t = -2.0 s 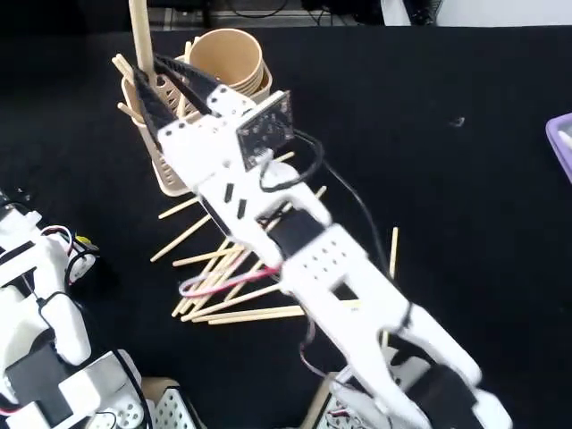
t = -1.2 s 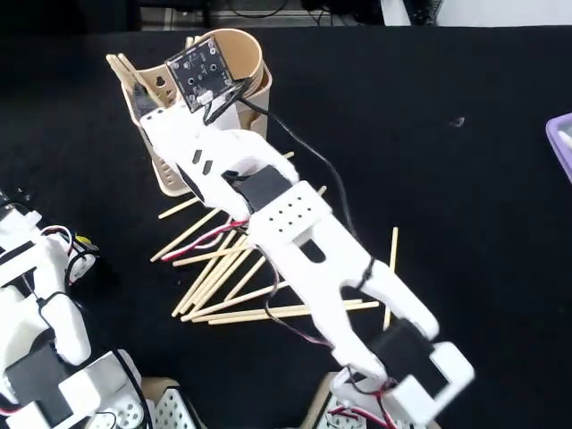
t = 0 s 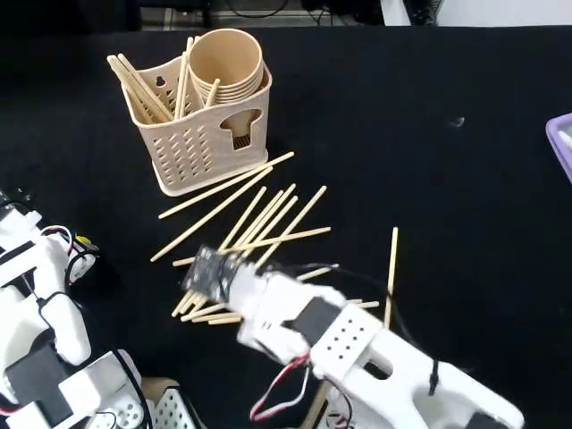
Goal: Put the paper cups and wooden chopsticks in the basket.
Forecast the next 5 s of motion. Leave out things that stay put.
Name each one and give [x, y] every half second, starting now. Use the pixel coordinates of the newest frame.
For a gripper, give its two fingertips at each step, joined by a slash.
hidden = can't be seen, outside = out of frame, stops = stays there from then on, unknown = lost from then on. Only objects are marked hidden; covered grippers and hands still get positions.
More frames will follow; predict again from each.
wooden chopstick: [260, 292] [260, 290] [252, 325] [257, 316] [257, 314] [257, 314] [248, 308] [225, 292] [202, 226] [178, 125] [158, 49]
wooden chopstick: [277, 311] [277, 311] [279, 332] hidden hidden [290, 333] [275, 322] [235, 298] [204, 227] [180, 125] [160, 47]
wooden chopstick: [294, 314] [294, 314] [295, 335] [300, 339] [301, 340] [301, 338] [288, 325] [255, 298] [223, 230] [191, 133] [166, 68]
right gripper: [257, 325]/[279, 288] [271, 329]/[284, 290] [277, 335]/[281, 322] [285, 343]/[290, 320] [285, 341]/[293, 314] [285, 338]/[291, 317] [274, 326]/[277, 312] [252, 302]/[255, 289] [218, 231]/[226, 219] [176, 126]/[191, 117] [144, 42]/[165, 34]

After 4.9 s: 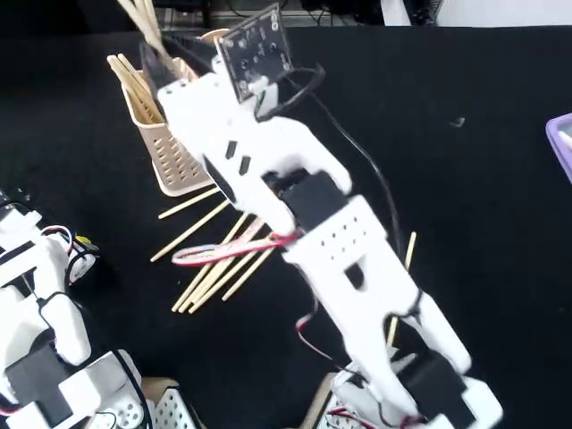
wooden chopstick: [159, 45] [156, 67] [153, 89] [152, 98] stops
wooden chopstick: [161, 43] [159, 65] [157, 88] [156, 97] stops
wooden chopstick: [166, 55] [165, 117] [163, 178] [163, 203] stops
wooden chopstick: [399, 299] [399, 299] [399, 299] [399, 299] [399, 299] [399, 299] [399, 299] [399, 298] [396, 288] [369, 256] hidden
right gripper: [143, 43]/[163, 35] [147, 39]/[175, 32] [150, 35]/[187, 28] [204, 79]/[243, 75] [291, 156]/[326, 154] [378, 233]/[410, 234] [397, 259]/[426, 261] [398, 266]/[418, 268] [396, 256]/[406, 257] [361, 231]/[371, 229] [272, 251]/[282, 241]

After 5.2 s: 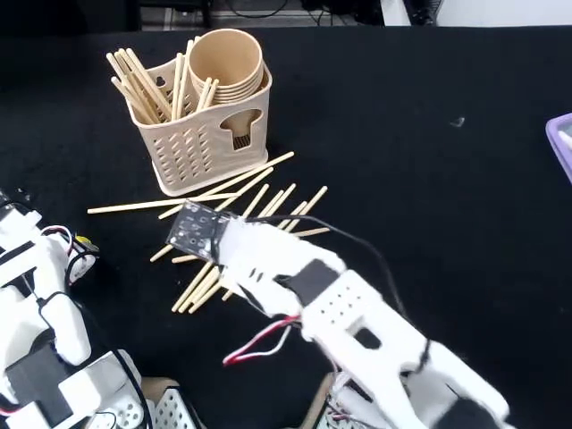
wooden chopstick: hidden hidden hidden hidden [264, 278] [255, 276] [258, 275] [261, 274] [259, 272] [254, 269] [253, 268]
wooden chopstick: [251, 245] [251, 246] [250, 247] [244, 249] [238, 255] [229, 268] stops
wooden chopstick: [221, 248] [221, 248] [221, 248] [221, 248] [218, 244] [205, 228] stops
wooden chopstick: [232, 251] [232, 251] [232, 251] [232, 259] [236, 267] [254, 272] [259, 273] [259, 269] stops
wooden chopstick: [243, 244] [243, 244] [243, 244] [247, 248] [252, 255] [262, 270] stops
wooden chopstick: [248, 257] [248, 257] [248, 257] [249, 258] [252, 261] [259, 277] [263, 286] [264, 296] [263, 293] [263, 287] [264, 284]
wooden chopstick: [275, 243] [275, 243] [275, 243] [277, 244] [284, 251] [309, 276] [314, 281] [314, 281] [314, 277] [314, 272] [312, 270]
right gripper: [234, 273]/[243, 259] [240, 288]/[261, 246] [243, 290]/[260, 212] [249, 283]/[262, 227] [255, 277]/[264, 251] [259, 281]/[264, 262] [263, 285]/[274, 255] [283, 309]/[290, 247] [289, 306]/[293, 234] [294, 295]/[298, 223] [294, 292]/[299, 220]

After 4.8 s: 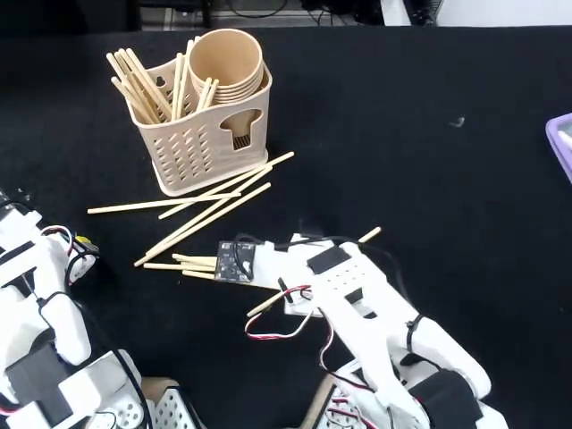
wooden chopstick: [254, 269] [251, 266] [250, 267] [254, 280] [242, 285] [226, 291] [218, 279] [209, 267] [209, 263] [220, 271] [223, 282]
wooden chopstick: [225, 269] [223, 268] [221, 268] [216, 280] [203, 273] [202, 277] [202, 266] [202, 255] [204, 255] [210, 271] [213, 275]
wooden chopstick: [257, 267] [256, 265] [256, 265] [256, 278] [246, 282] [240, 284] [232, 273] [224, 262] [225, 260] [240, 271] [231, 279]
wooden chopstick: [263, 270] [261, 267] [260, 266] [263, 283] [255, 288] hidden hidden hidden [231, 265] [251, 280] [255, 286]
wooden chopstick: [265, 286] [262, 280] [262, 278] [258, 293] [242, 294] [231, 297] [225, 286] [218, 275] [222, 274] [240, 288] [247, 293]
wooden chopstick: [314, 272] [309, 268] [309, 267] hidden hidden hidden hidden hidden hidden [322, 308] hidden
right gripper: [297, 295]/[302, 223] [291, 288]/[295, 216] [290, 283]/[292, 252] [285, 295]/[289, 278] [272, 303]/[278, 288] [259, 303]/[264, 287] [249, 291]/[255, 276] [240, 280]/[246, 265] [242, 278]/[249, 262] [262, 293]/[272, 272] [256, 302]/[267, 277]

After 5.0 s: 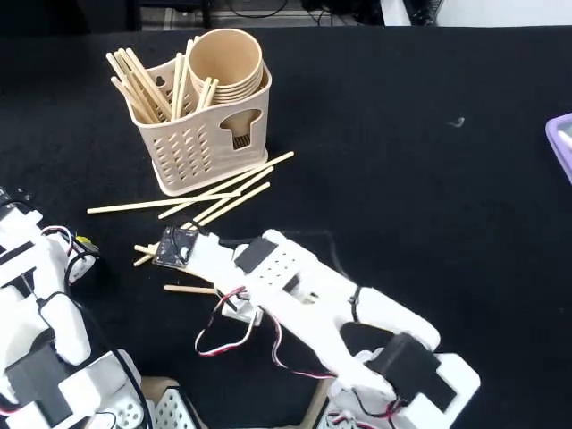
wooden chopstick: [223, 282] [225, 276] [222, 273] [211, 259] [198, 224] [178, 177] [141, 108] [135, 65] [184, 190] [182, 267] [179, 278]
wooden chopstick: [213, 275] [214, 271] [214, 269] [205, 252] [191, 213] [170, 160] [133, 88] [131, 55] [139, 49] [146, 47] [152, 44]
wooden chopstick: [231, 279] [241, 281] [238, 284] [225, 269] [214, 235] [193, 192] [154, 128] [147, 80] [214, 194] [250, 285] [255, 300]
wooden chopstick: [255, 286] [257, 290] [250, 290] [230, 265] [209, 218] [184, 162] [142, 87] [138, 54] [142, 51] [149, 50] hidden
wooden chopstick: [247, 293] [246, 286] [242, 282] [226, 264] [209, 227] [189, 179] [151, 113] [145, 73] [166, 153] [238, 181] [259, 198]
wooden chopstick: hidden [275, 293] hidden hidden [305, 318] [305, 318] [305, 318] [305, 318] [305, 318] [308, 325] [308, 326]
right gripper: [256, 302]/[267, 277] [255, 294]/[263, 277] [249, 291]/[255, 277] [230, 274]/[237, 261] [210, 240]/[220, 227] [187, 198]/[200, 183] [147, 136]/[165, 118] [119, 68]/[146, 55] [114, 36]/[140, 26] [125, 32]/[144, 23] [134, 22]/[149, 14]

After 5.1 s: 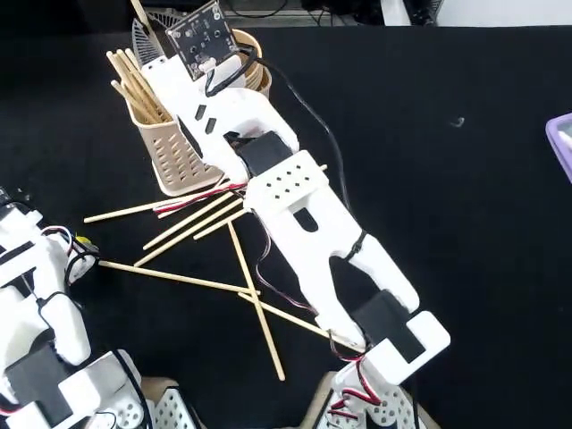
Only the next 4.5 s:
wooden chopstick: [179, 278] [179, 278] [179, 278] [179, 278] [179, 278] [179, 278] [179, 255] [181, 212] [188, 149] [207, 79]
wooden chopstick: [154, 43] [156, 49] hidden [190, 120] stops
wooden chopstick: [255, 300] [255, 300] [255, 300] [255, 300] [255, 300] [255, 300] hidden hidden hidden [272, 259]
wooden chopstick: [308, 326] [308, 326] [308, 326] hidden [308, 326] [299, 321] hidden [326, 299] hidden hidden
right gripper: [135, 20]/[150, 12] [145, 48]/[159, 40] [180, 126]/[196, 119] [233, 248]/[252, 228] [246, 298]/[271, 265] [248, 298]/[261, 278] [244, 284]/[251, 272] [244, 257]/[252, 246] [236, 210]/[249, 200] [215, 130]/[233, 121]

